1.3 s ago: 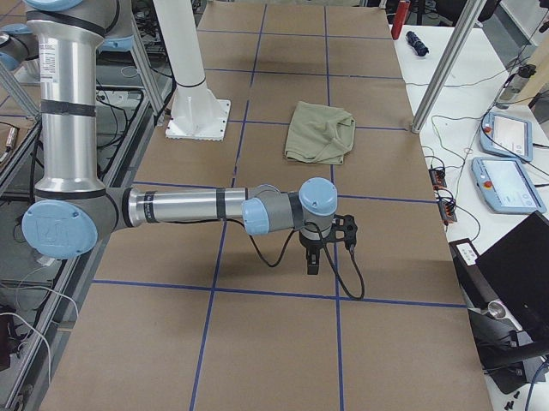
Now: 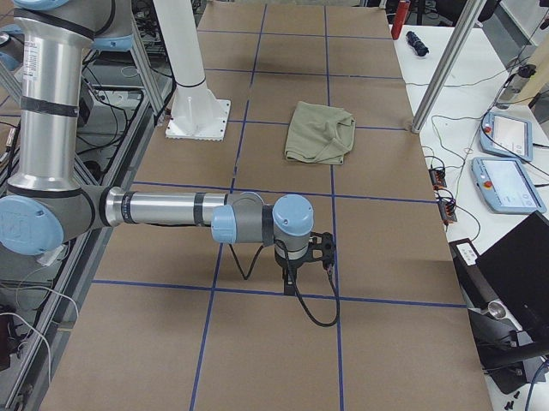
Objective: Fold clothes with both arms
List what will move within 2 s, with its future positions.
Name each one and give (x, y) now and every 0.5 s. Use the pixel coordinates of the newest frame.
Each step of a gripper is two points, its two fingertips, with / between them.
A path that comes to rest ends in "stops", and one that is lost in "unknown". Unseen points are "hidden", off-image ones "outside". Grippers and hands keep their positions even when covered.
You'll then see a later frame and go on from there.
robot's right gripper: (289, 258)/(289, 288) (284, 248)/(282, 278) (290, 245)/(286, 274) stops

